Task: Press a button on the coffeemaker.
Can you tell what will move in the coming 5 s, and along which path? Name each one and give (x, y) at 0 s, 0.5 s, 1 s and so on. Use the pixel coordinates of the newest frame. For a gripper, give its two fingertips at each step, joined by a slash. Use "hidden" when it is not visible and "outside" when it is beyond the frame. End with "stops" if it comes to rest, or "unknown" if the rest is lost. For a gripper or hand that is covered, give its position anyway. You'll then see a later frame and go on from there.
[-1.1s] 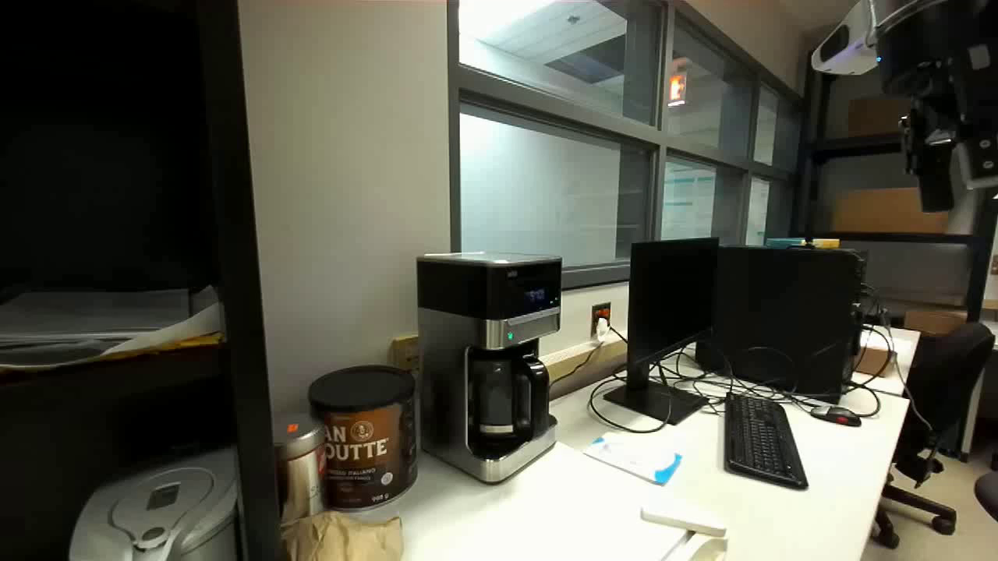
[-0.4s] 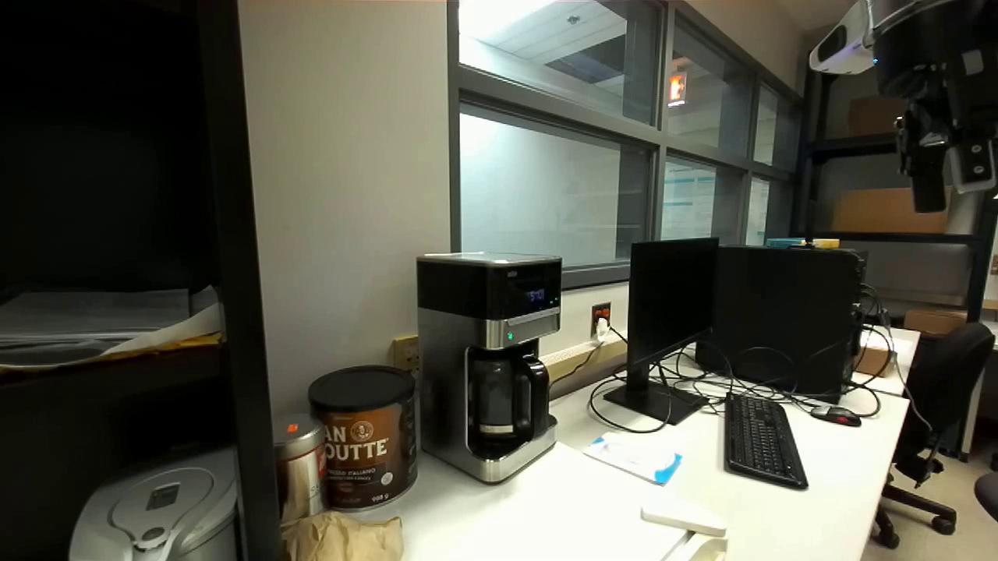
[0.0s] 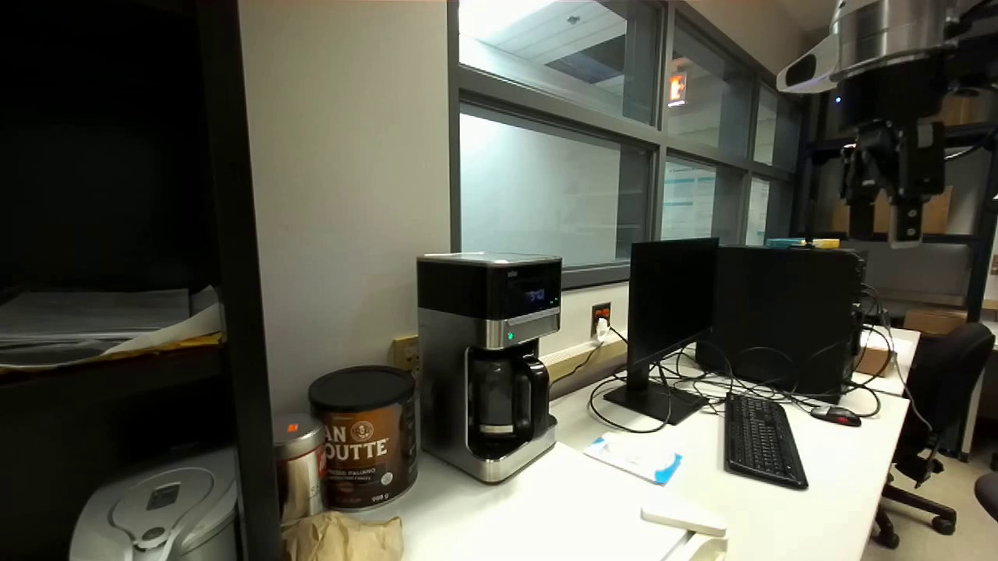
gripper: (862, 237)/(899, 245) (757, 277)/(789, 309) (680, 290)/(710, 334) (630, 284)/(651, 319) (599, 295)/(603, 303) (579, 306)/(579, 307) (563, 310)/(563, 310) (558, 316)/(558, 316) (558, 319)/(558, 320) (572, 337)/(572, 337) (582, 342)/(582, 343)

